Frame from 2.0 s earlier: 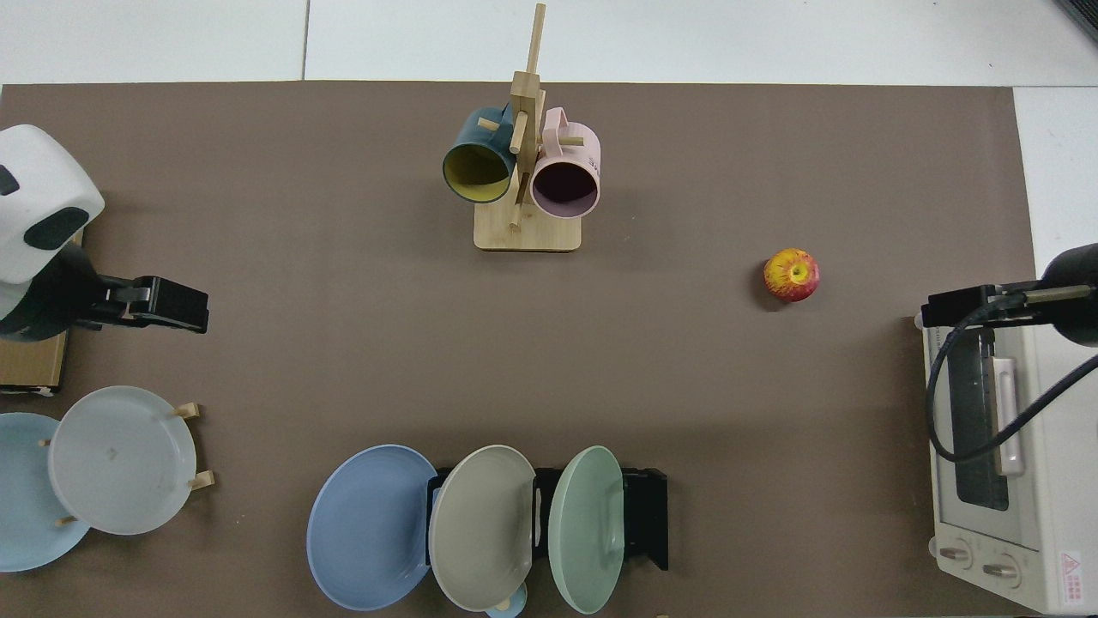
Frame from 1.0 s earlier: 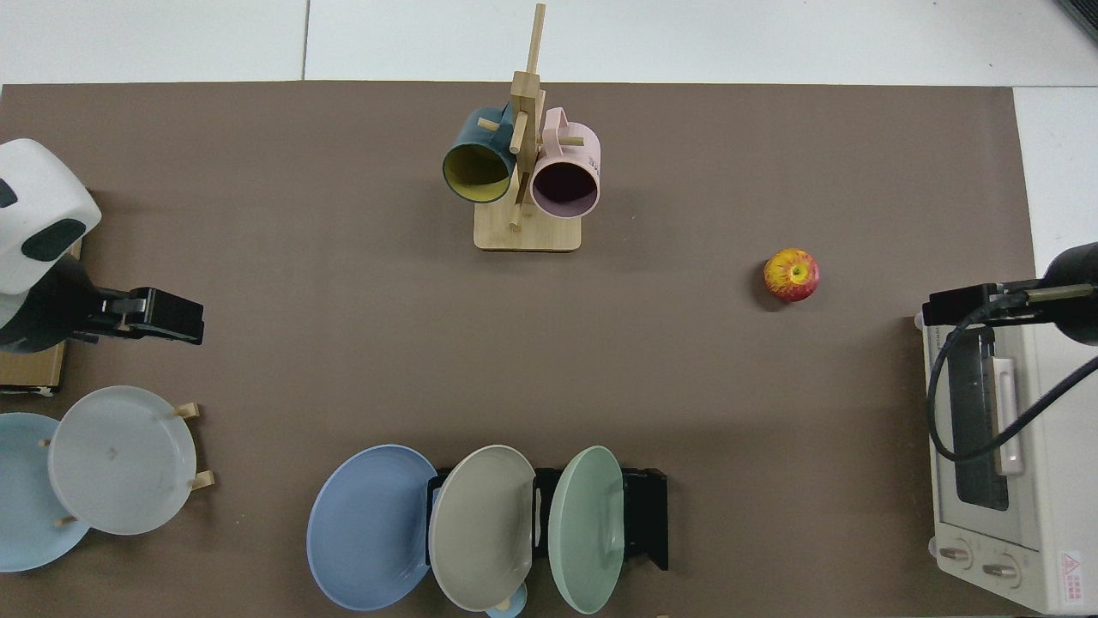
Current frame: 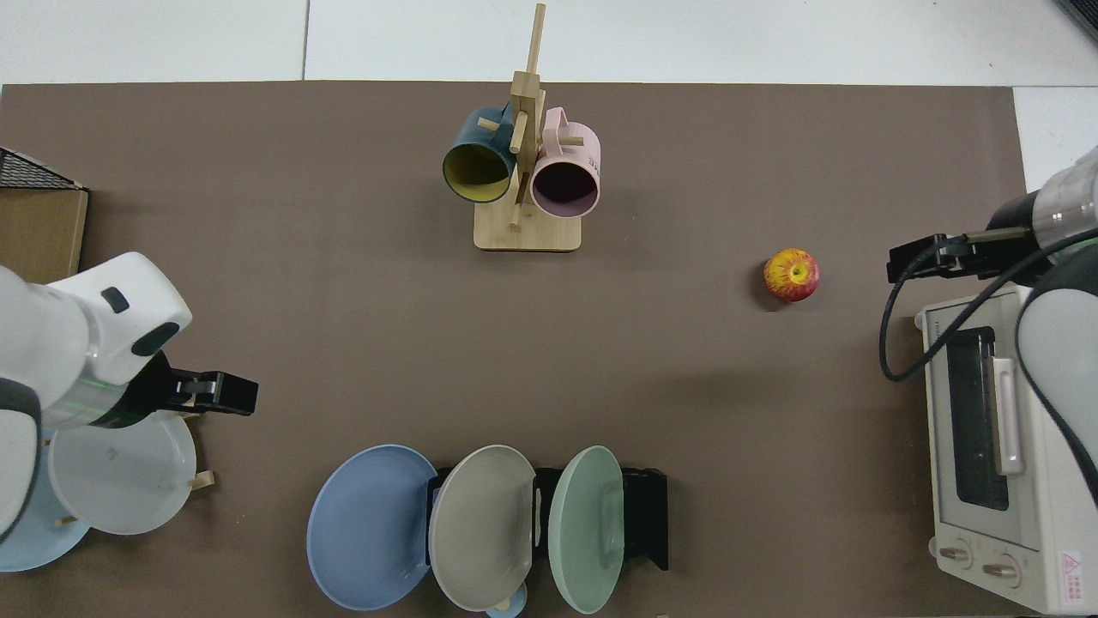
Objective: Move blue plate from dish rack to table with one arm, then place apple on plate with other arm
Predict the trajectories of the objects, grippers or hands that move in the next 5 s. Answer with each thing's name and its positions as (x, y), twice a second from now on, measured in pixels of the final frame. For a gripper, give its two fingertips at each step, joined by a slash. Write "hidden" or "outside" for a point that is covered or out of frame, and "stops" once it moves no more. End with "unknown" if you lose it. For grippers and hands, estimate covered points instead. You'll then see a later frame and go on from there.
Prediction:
blue plate: (372, 527) (372, 527) (372, 527) (372, 527) (379, 529) (377, 527) (366, 505) (344, 440) (340, 361) (404, 331) (461, 335)
robot's left gripper: (243, 404)/(156, 401) (324, 464)/(249, 456) (351, 511)/(288, 504) (337, 518)/(316, 516) (348, 522)/(329, 521) (324, 522)/(316, 522) (307, 511)/(299, 511) (258, 466)/(253, 466) (254, 367)/(250, 368) (338, 345)/(335, 346) (403, 351)/(400, 352)
robot's right gripper: (978, 272)/(895, 275) (903, 254)/(828, 257) (860, 240)/(792, 242) (825, 250)/(763, 253) (824, 254)/(762, 256) (820, 262)/(760, 263) (820, 278)/(762, 278) (819, 279)/(760, 280) (817, 280)/(759, 281) (819, 281)/(772, 281) (823, 277)/(775, 277)

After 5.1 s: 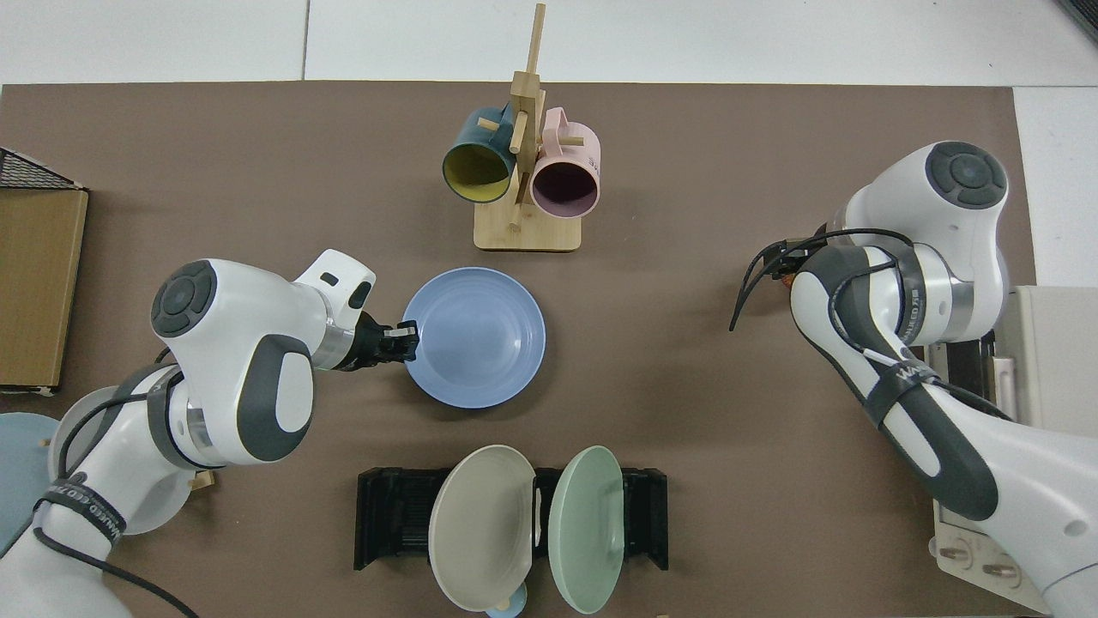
blue plate: (474, 336) (508, 340) stops
red-yellow apple: (801, 271) (814, 271) (819, 275) (799, 280) (759, 292) (689, 317) (632, 338) (584, 350) (547, 350) hidden hidden
robot's left gripper: (412, 354)/(409, 355) (451, 359)/(448, 360) (467, 352)/(432, 362) (414, 338)/(353, 350) (310, 335)/(231, 340) (221, 332)/(123, 334) (185, 329)/(87, 325) (186, 323)/(88, 319) (186, 313)/(88, 308) stops
robot's right gripper: (826, 274)/(778, 274) (836, 276)/(784, 277) (845, 277)/(791, 278) (825, 283)/(771, 284) (787, 296)/(731, 293) (718, 320)/(662, 313) (662, 340)/(603, 331) (611, 355)/(554, 344) (561, 356)/(507, 344) (554, 348)/(503, 336) (545, 349)/(497, 337)

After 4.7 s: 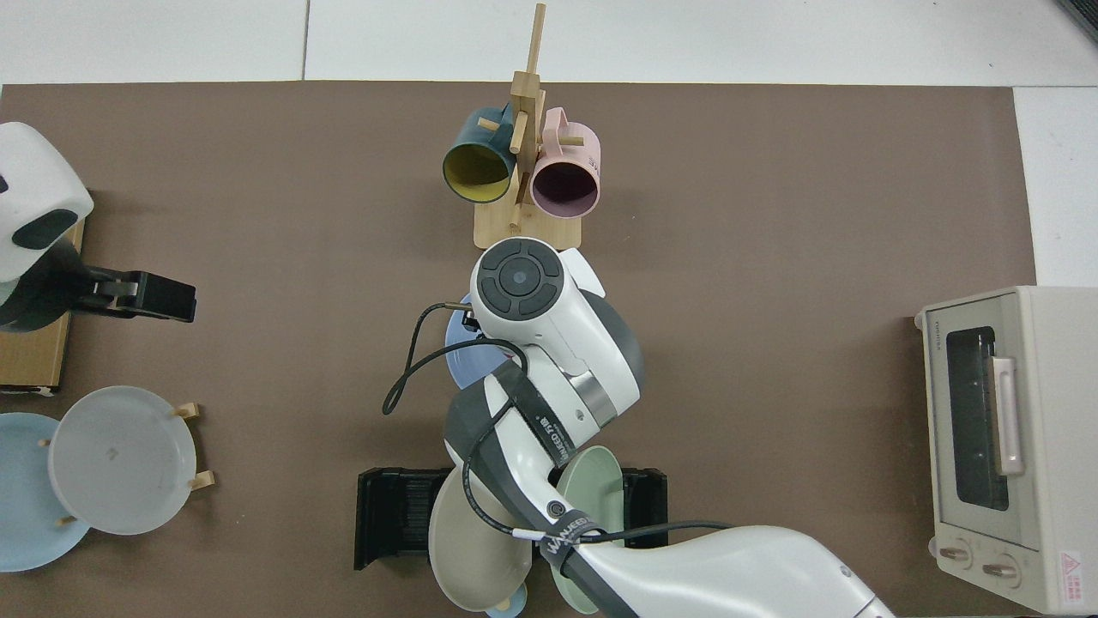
robot's right gripper: (550, 343)/(500, 332) (540, 355)/(492, 343) (545, 367)/(487, 354) (560, 345)/(495, 337) (671, 282)/(598, 284) (805, 260)/(733, 272) (926, 255)/(851, 277) (980, 251)/(901, 273) (1013, 270)/(927, 294) (1013, 283)/(927, 301) (1010, 283)/(924, 301)

